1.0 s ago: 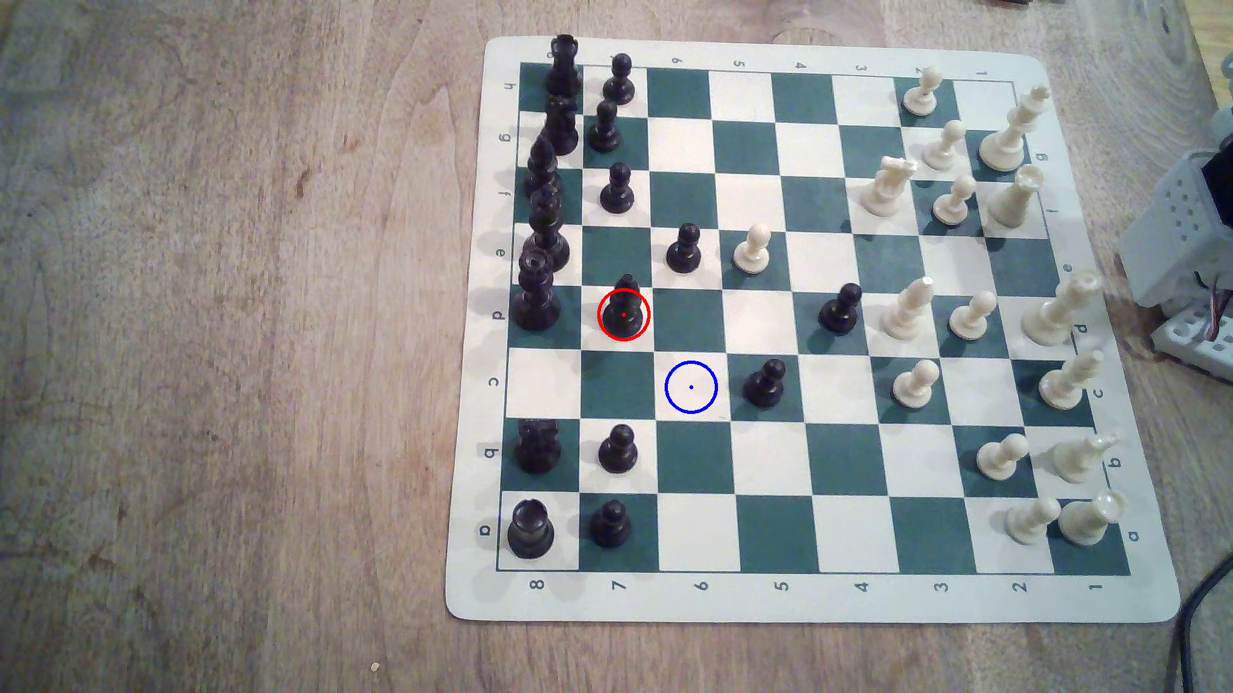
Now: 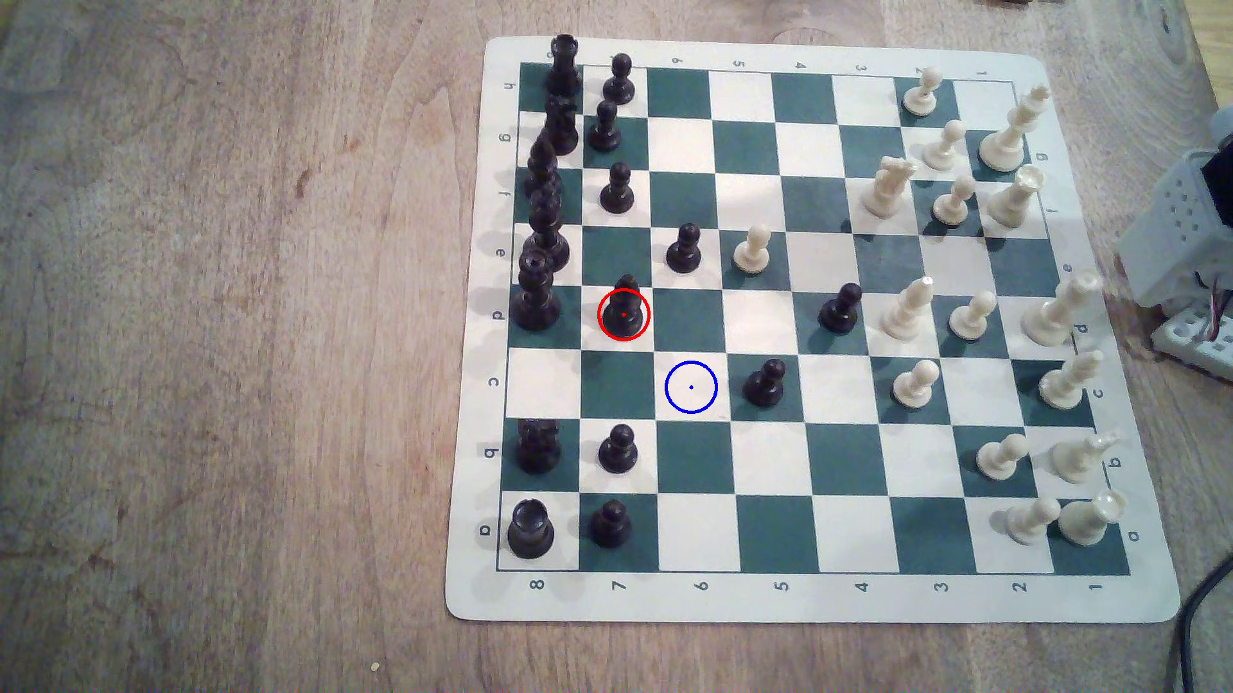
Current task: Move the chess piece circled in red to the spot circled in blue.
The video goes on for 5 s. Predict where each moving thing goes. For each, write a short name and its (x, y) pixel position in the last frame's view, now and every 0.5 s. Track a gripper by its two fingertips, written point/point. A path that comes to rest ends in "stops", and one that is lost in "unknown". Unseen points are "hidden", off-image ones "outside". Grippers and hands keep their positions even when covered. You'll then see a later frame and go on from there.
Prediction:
gripper: outside (1018, 12)/(1018, 11) (816, 174)/(816, 173) (678, 263)/(678, 257) (637, 302)/(642, 271) (617, 283)/(625, 254) (623, 309)/(628, 284) (626, 315)/(630, 296) (617, 313)/(622, 286) (613, 310)/(615, 299) (620, 227)/(623, 217)

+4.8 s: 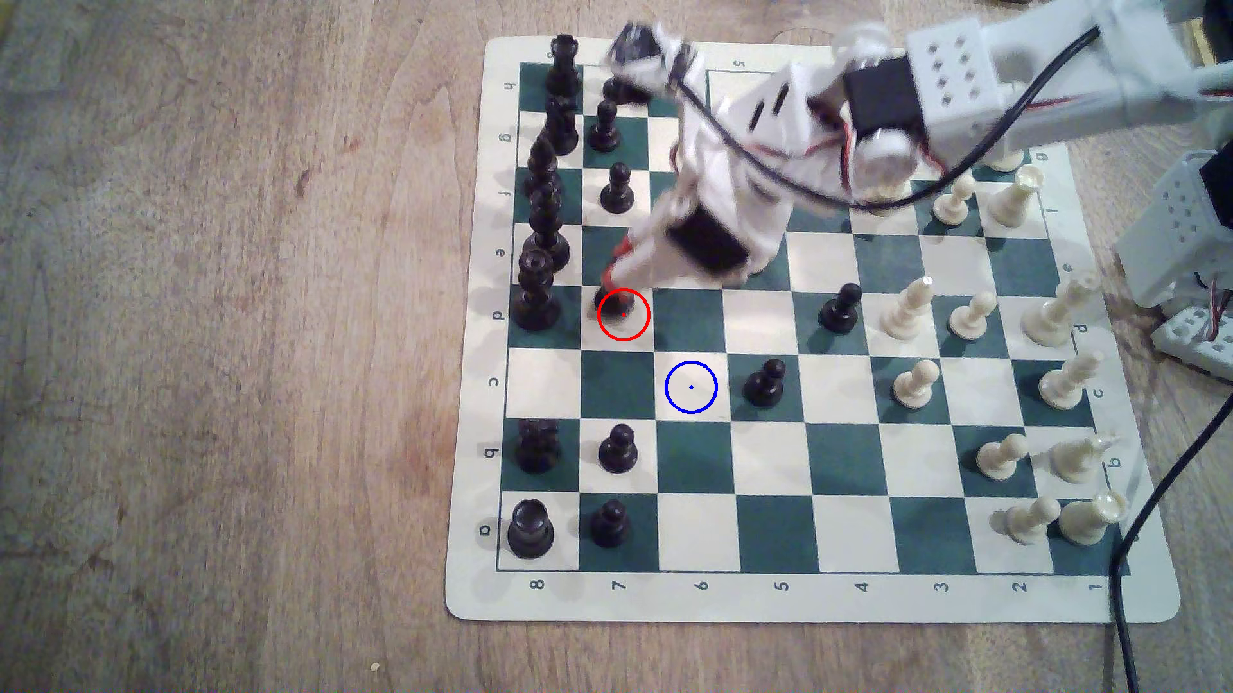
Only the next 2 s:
black chess bishop: (615, 287) (653, 325) (684, 357) (693, 370) (697, 375)
gripper: (610, 287)/(612, 276) (686, 285)/(686, 274) (685, 353)/(685, 341) (692, 378)/(692, 365) (692, 380)/(693, 349)

